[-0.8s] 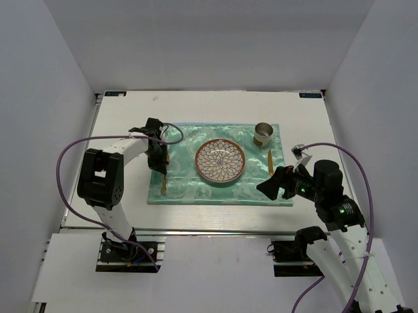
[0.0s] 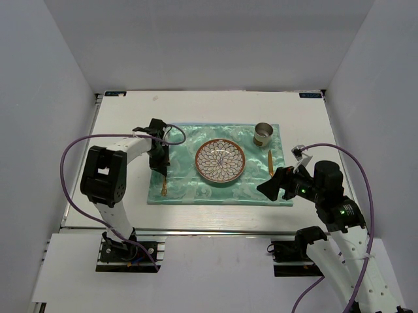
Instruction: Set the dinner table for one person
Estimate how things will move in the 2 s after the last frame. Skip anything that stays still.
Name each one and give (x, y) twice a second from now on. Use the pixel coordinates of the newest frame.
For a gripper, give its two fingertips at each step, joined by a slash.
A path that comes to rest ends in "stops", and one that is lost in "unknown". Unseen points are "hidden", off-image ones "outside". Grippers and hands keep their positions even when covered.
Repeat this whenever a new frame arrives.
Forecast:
robot's left gripper: (166, 174)/(166, 174) (166, 174)/(166, 174) (162, 172)/(170, 172) (134, 155)/(156, 150) (97, 174)/(121, 161)
robot's right gripper: (257, 186)/(272, 182) (257, 186)/(272, 182) (257, 187)/(272, 182) (272, 172)/(291, 172) (307, 171)/(333, 174)

